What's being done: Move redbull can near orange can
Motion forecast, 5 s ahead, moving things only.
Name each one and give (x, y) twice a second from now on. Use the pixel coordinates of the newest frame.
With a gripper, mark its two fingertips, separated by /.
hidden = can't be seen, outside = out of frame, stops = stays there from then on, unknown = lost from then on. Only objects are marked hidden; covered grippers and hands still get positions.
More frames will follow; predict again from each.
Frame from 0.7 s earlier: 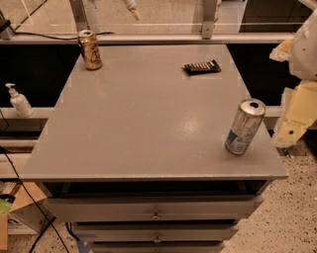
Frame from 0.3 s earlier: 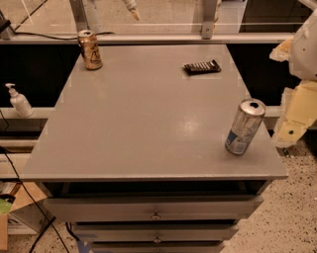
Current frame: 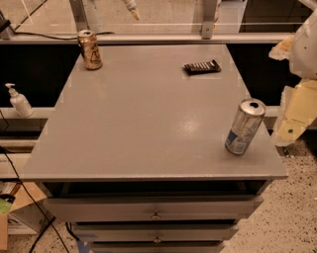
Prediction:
silver and blue redbull can: (245, 127) (245, 127) (245, 127) (246, 127) (246, 127) (246, 121) (234, 96) (224, 76) (218, 78) (203, 81) (181, 78)
robot gripper with yellow fingers: (276, 141)/(270, 54) (258, 146)/(254, 68) (244, 148)/(242, 82) (236, 144)/(236, 93) (233, 131)/(234, 99) (230, 117)/(231, 98) (217, 91)/(219, 72) (208, 68)/(210, 49) (201, 70)/(202, 52) (186, 74)/(187, 57) (165, 72)/(167, 54)

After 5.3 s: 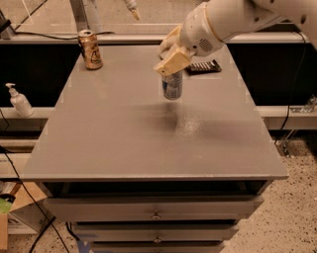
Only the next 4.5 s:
silver and blue redbull can: (171, 75) (162, 68) (158, 66) (149, 56) (140, 47) (126, 47) (117, 49) (115, 54) (114, 56) (114, 58)
robot gripper with yellow fingers: (155, 69)/(159, 52) (145, 60)/(150, 46) (141, 58)/(145, 44) (132, 49)/(135, 35) (123, 40)/(126, 25) (109, 38)/(112, 24) (101, 41)/(103, 27) (99, 44)/(102, 31) (98, 45)/(101, 33) (96, 55)/(107, 23)

